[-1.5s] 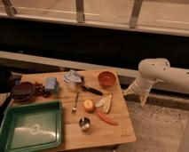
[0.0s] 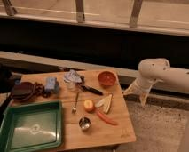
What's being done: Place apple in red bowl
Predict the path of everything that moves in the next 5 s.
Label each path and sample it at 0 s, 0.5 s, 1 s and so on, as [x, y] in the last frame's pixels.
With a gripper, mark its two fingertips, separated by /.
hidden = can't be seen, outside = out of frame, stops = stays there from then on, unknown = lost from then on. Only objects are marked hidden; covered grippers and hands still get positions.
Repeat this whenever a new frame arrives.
red and yellow apple: [89, 106] [89, 106] [89, 106] [89, 106] [89, 106] [89, 106] [89, 106] [89, 106] [89, 106] [91, 106] [95, 100]
robot's right gripper: [127, 94]/[144, 104] [127, 94]/[144, 104] [123, 92]/[141, 101] [105, 89]/[123, 95] [98, 89]/[116, 95] [96, 91]/[114, 96] [89, 96]/[105, 102] [83, 99]/[99, 104] [82, 104]/[99, 108] [89, 105]/[97, 107] [94, 102]/[96, 102]

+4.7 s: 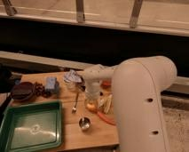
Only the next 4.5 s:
red and yellow apple: [92, 106] [97, 97] [102, 88] [106, 79] [107, 77] [108, 75] [105, 73] [107, 74] [107, 74] [108, 78]
robot's right gripper: [92, 105]/[95, 105] [96, 99]/[97, 99] [105, 88]/[106, 89] [110, 78]/[110, 79] [109, 78]/[110, 79] [110, 75]/[111, 76] [106, 72]/[110, 76] [104, 69]/[114, 79] stops

